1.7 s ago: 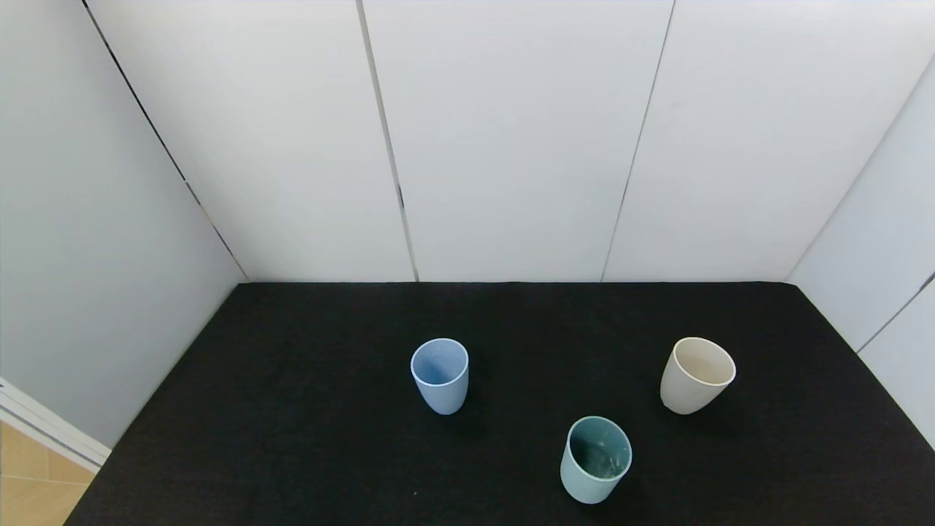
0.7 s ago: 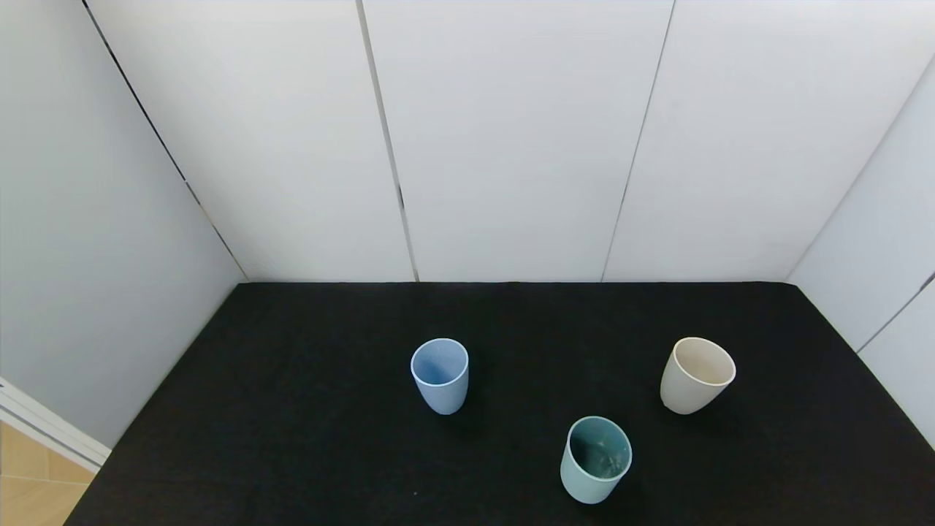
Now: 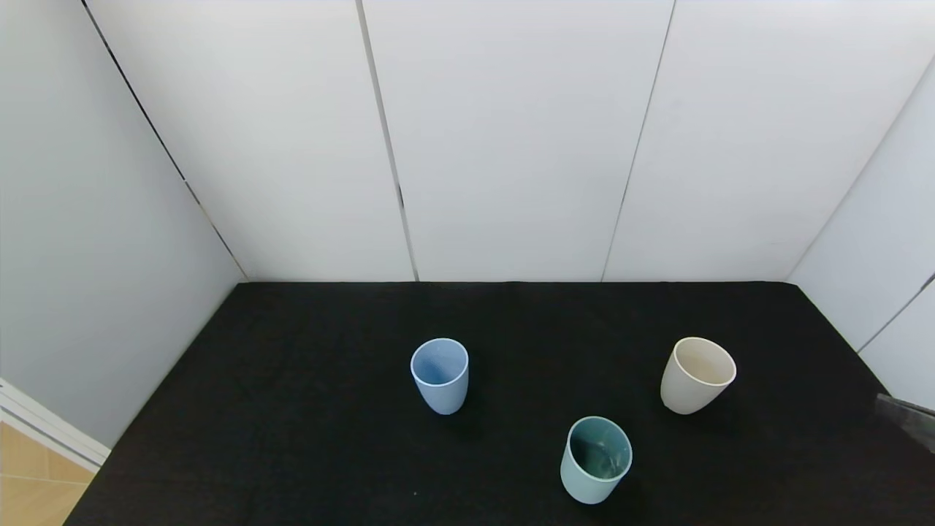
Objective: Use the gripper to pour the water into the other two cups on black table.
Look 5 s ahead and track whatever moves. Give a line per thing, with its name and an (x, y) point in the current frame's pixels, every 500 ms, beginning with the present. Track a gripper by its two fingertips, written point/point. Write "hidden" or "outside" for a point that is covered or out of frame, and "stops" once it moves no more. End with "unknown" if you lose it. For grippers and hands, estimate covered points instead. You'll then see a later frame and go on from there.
robot's right gripper: (883, 401)/outside (812, 395)/(895, 390) (791, 412)/(870, 403) (783, 435)/(860, 422) (744, 490)/(809, 455) outside/(756, 482) (636, 520)/(686, 458) (610, 505)/(659, 448) outside/(646, 469) (581, 513)/(629, 458) (567, 495)/(615, 444)

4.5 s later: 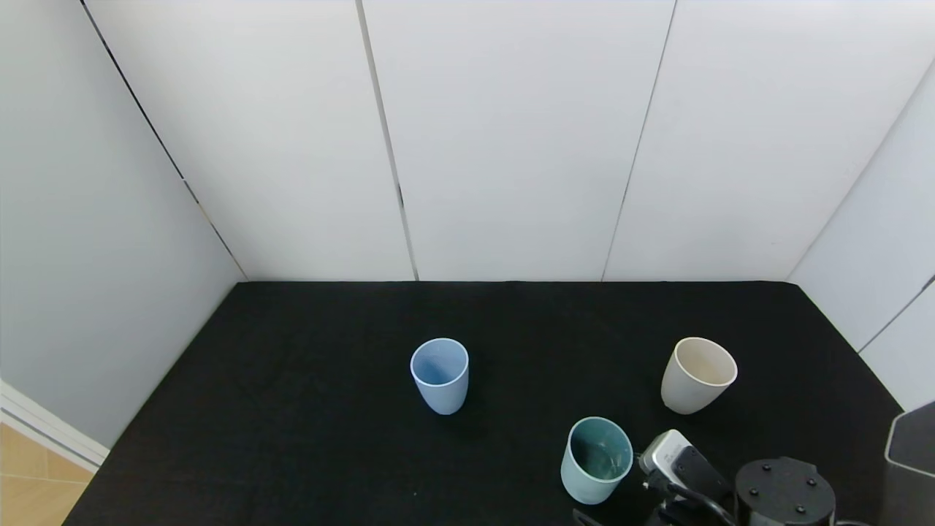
teal cup: (596, 459) (596, 459) (596, 459) (597, 457) (609, 437) (648, 395) (745, 311) (809, 282) (820, 289) (817, 303) (804, 307)
robot's right gripper: (580, 513)/(628, 458) (566, 493)/(614, 443) (558, 484)/(606, 435) (566, 474)/(600, 440) (570, 455)/(605, 422) (617, 405)/(655, 380) (710, 309)/(756, 297) (768, 285)/(818, 271) (780, 299)/(830, 276) (780, 317)/(826, 288) (770, 324)/(812, 293)

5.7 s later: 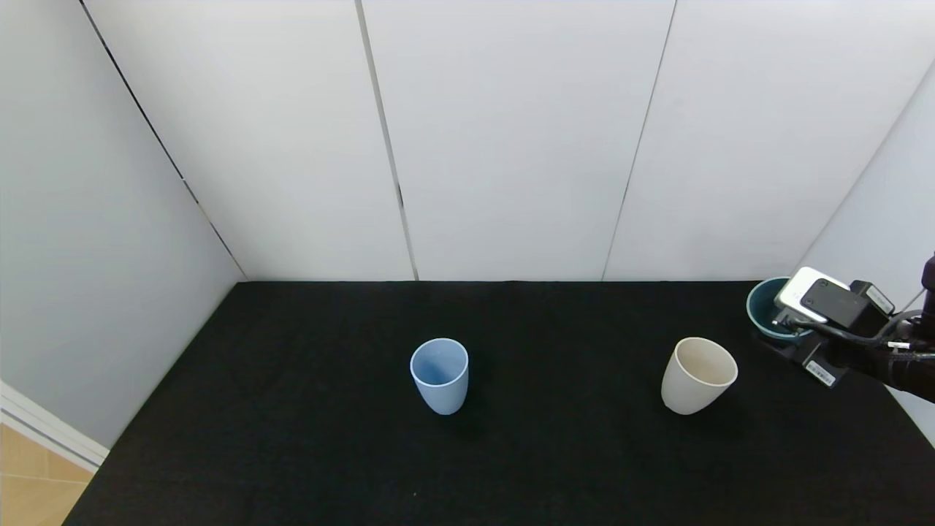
teal cup: (783, 311) (773, 320) (765, 327) (766, 327) (768, 324) (766, 313) (766, 309) (758, 315) (732, 313) (684, 295) (615, 281)
robot's right gripper: (762, 333)/(796, 292) (758, 345)/(783, 300) (755, 350)/(773, 303) (758, 344)/(769, 297) (764, 342)/(770, 295) (761, 327)/(765, 280) (762, 321)/(765, 275) (757, 341)/(763, 294) (724, 337)/(744, 292) (667, 320)/(694, 279) (594, 304)/(623, 263)

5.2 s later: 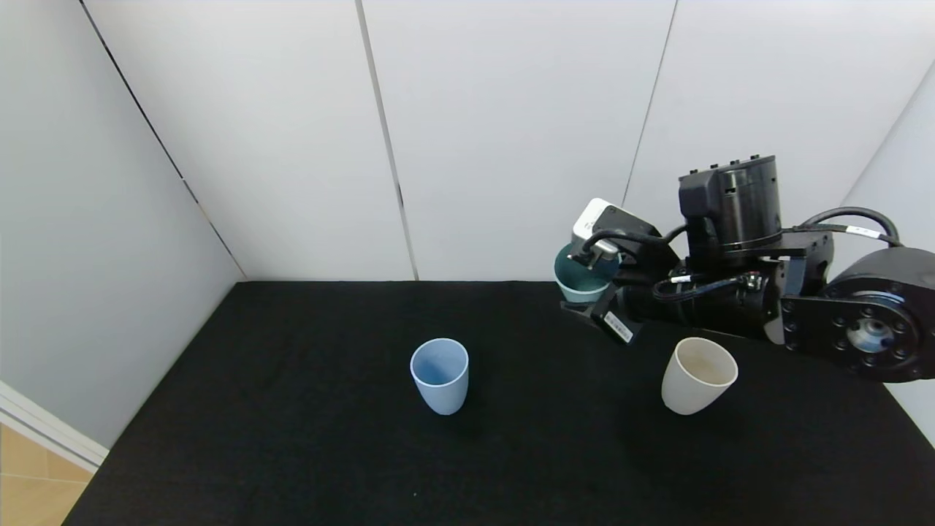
teal cup: (586, 276) (536, 288) (501, 296) (486, 301) (481, 306) (478, 305) (474, 300) (471, 295) (469, 290) (468, 284) (469, 281)
robot's right gripper: (568, 302)/(597, 261) (524, 315)/(552, 273) (495, 322)/(521, 282) (487, 328)/(507, 286) (483, 324)/(496, 282) (480, 322)/(486, 280) (477, 317)/(475, 275) (478, 306)/(471, 264) (479, 301)/(469, 260) (479, 291)/(466, 252) (472, 296)/(457, 257)

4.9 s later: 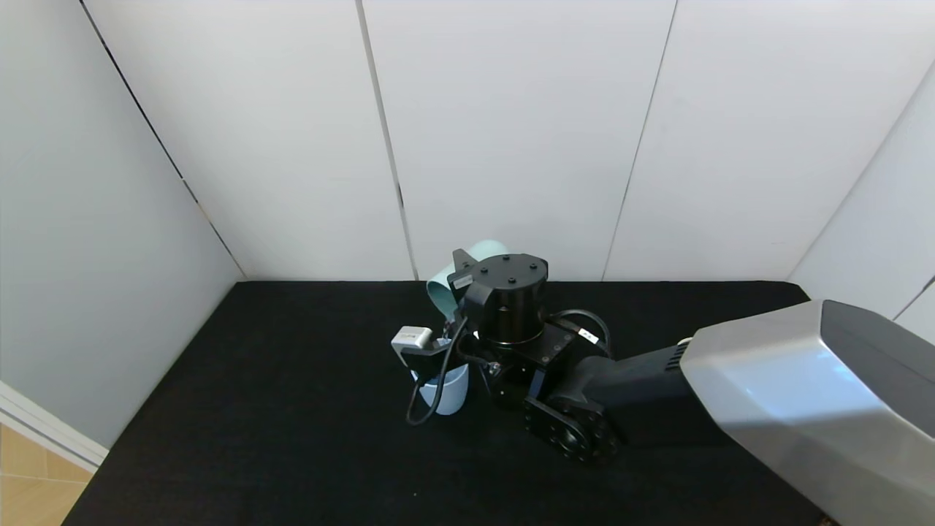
teal cup: (467, 279) (472, 286) (482, 292) (527, 288) (572, 295) (619, 331) (610, 347) (602, 363) (596, 380) (593, 392) (592, 398)
robot's right gripper: (474, 295)/(460, 256) (473, 300)/(462, 259) (480, 304)/(490, 260) (511, 294)/(545, 259) (557, 307)/(600, 284) (590, 337)/(635, 324) (582, 351)/(627, 338) (569, 381)/(611, 366) (567, 391)/(608, 377) (567, 397)/(607, 382) (563, 402)/(609, 385)

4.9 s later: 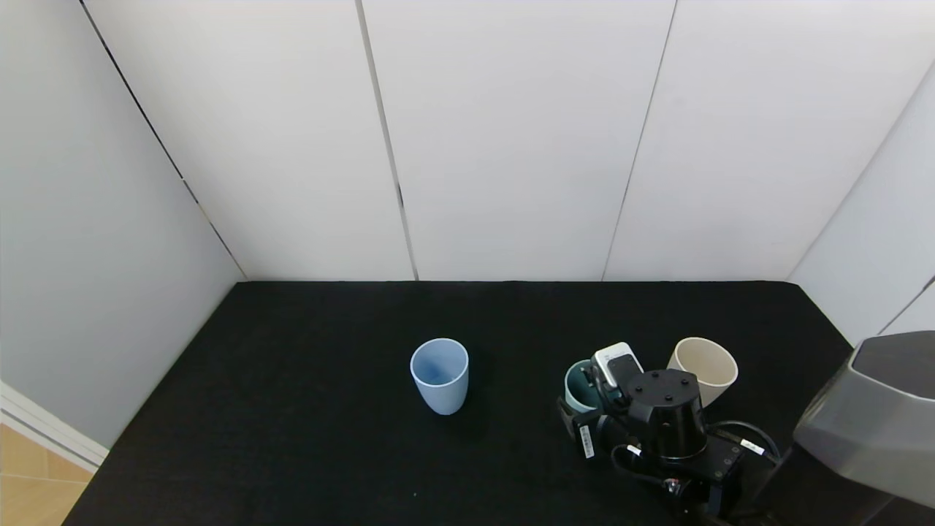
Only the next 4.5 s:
robot's right gripper: (564, 402)/(609, 385) (559, 399)/(612, 380) (566, 364)/(628, 346) (612, 331)/(683, 314) (695, 358)/(782, 340) (786, 401)/(883, 382) (897, 458)/outside outside outside outside

